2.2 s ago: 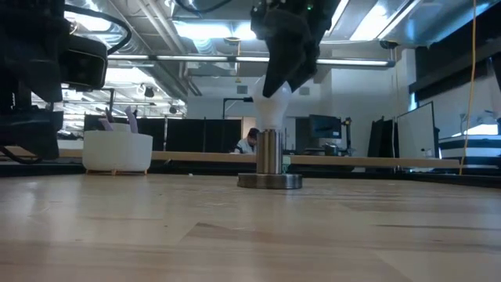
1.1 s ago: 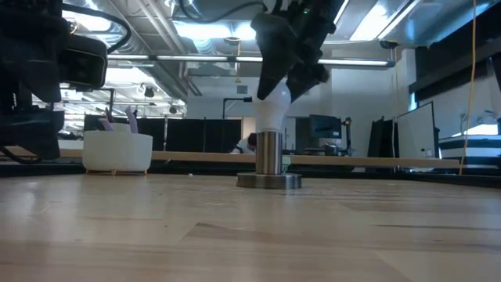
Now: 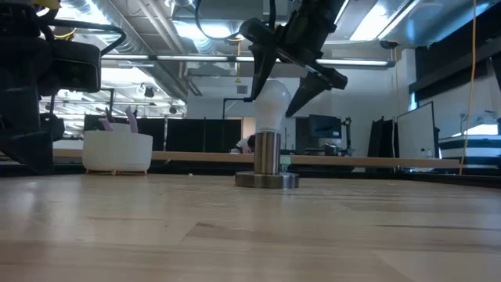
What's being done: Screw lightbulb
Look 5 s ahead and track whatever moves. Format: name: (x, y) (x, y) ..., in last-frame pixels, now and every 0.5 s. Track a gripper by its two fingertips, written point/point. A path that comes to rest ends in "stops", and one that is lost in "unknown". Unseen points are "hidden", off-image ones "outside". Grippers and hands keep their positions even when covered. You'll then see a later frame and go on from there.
robot's left gripper: (43, 170)/(26, 129) (42, 170)/(26, 129) (39, 171)/(30, 128) (10, 171)/(13, 120) (7, 173)/(10, 123) stops
robot's right gripper: (254, 101)/(287, 117) (253, 87)/(288, 105) (272, 44)/(267, 66) (278, 55)/(262, 69) (284, 63)/(265, 78) (277, 81)/(258, 95) (277, 94)/(258, 107) (283, 106)/(264, 118) (271, 106)/(255, 116) (269, 107)/(256, 115) (263, 108)/(259, 116)

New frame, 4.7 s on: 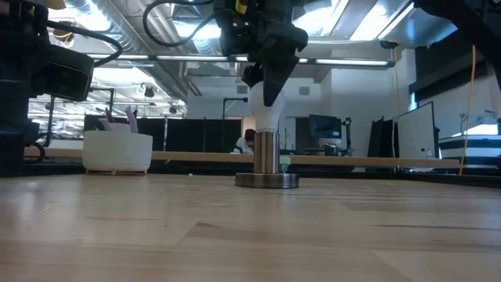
white light bulb: (267, 106) (266, 106) (265, 107) (262, 107) (259, 109) (259, 109) (258, 109) (258, 109) (258, 109) (256, 110) (254, 110)
metal lamp socket base: (267, 164) (266, 164) (263, 164) (258, 164) (258, 164) (258, 164) (258, 164) (258, 164) (258, 164) (254, 164) (253, 164)
robot's left gripper: (6, 172)/(8, 122) (8, 174)/(4, 125) (10, 175)/outside (12, 188)/outside (23, 186)/(1, 157) (22, 186)/(1, 157) (5, 189)/outside (11, 188)/(3, 155) (13, 188)/(3, 156) (14, 188)/(1, 156) (13, 189)/outside
robot's right gripper: (268, 106)/(257, 115) (260, 109)/(263, 117) (253, 111)/(271, 118) (243, 110)/(270, 117) (240, 109)/(274, 118) (238, 78)/(267, 94) (270, 74)/(260, 88) (271, 98)/(261, 113) (261, 101)/(255, 114) (256, 104)/(253, 112) (252, 109)/(251, 117)

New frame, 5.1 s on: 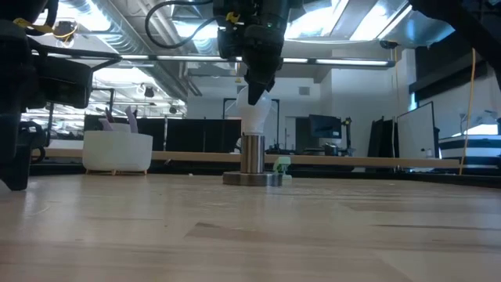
robot's right gripper: (252, 110)/(251, 118) (247, 111)/(256, 120) (241, 112)/(264, 121) (232, 111)/(262, 120) (229, 116)/(266, 127) (236, 91)/(267, 108) (253, 91)/(264, 108) (244, 89)/(240, 103) (244, 103)/(240, 114) (253, 107)/(247, 115) (249, 106)/(246, 113)

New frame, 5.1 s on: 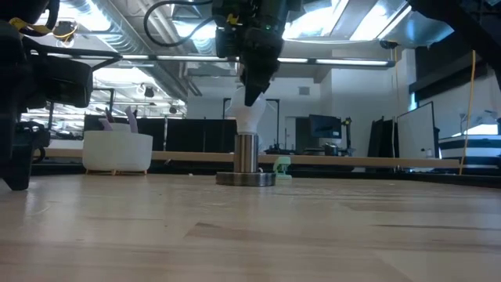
robot's right gripper: (249, 106)/(246, 114) (245, 110)/(252, 117) (236, 111)/(257, 119) (230, 111)/(259, 120) (230, 112)/(263, 122) (234, 83)/(263, 98) (249, 52)/(255, 76) (278, 66)/(268, 82) (252, 65)/(244, 77) (242, 65)/(241, 76) (223, 59)/(233, 69)

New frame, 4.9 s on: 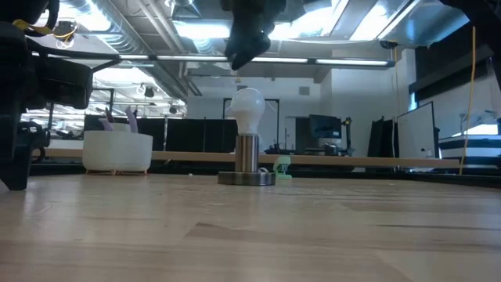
robot's left gripper: (6, 192)/outside (6, 192)/outside (6, 192)/outside (7, 192)/outside (7, 192)/outside (8, 192)/outside (10, 192)/outside (14, 193)/outside stops
robot's right gripper: (227, 58)/(233, 70) (243, 73)/(247, 88) (245, 89)/(245, 98) (246, 108)/(246, 115) (246, 110)/(249, 115) (243, 110)/(258, 117) (239, 108)/(264, 117) (237, 109)/(268, 117) (232, 106)/(267, 114) (227, 105)/(269, 116) (236, 85)/(273, 98)

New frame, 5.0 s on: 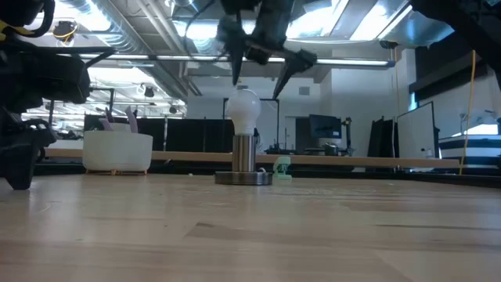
robot's left gripper: (18, 192)/outside (28, 154)/(7, 113) (122, 50)/(122, 44) (146, 12)/(146, 12) (151, 11)/(151, 11) (152, 27)/(152, 27) (148, 37)/(148, 37) (146, 48)/(146, 48) (150, 40)/(150, 40) (150, 42)/(150, 42) (155, 58)/(155, 57)
robot's right gripper: (236, 85)/(273, 98) (247, 46)/(274, 65) (251, 38)/(252, 39) outside (244, 0)/(244, 0) (301, 41)/(301, 41) (320, 64)/(320, 64) (318, 62)/(318, 62) (316, 56)/(316, 56) (290, 7)/(290, 7) (266, 24)/(265, 29)

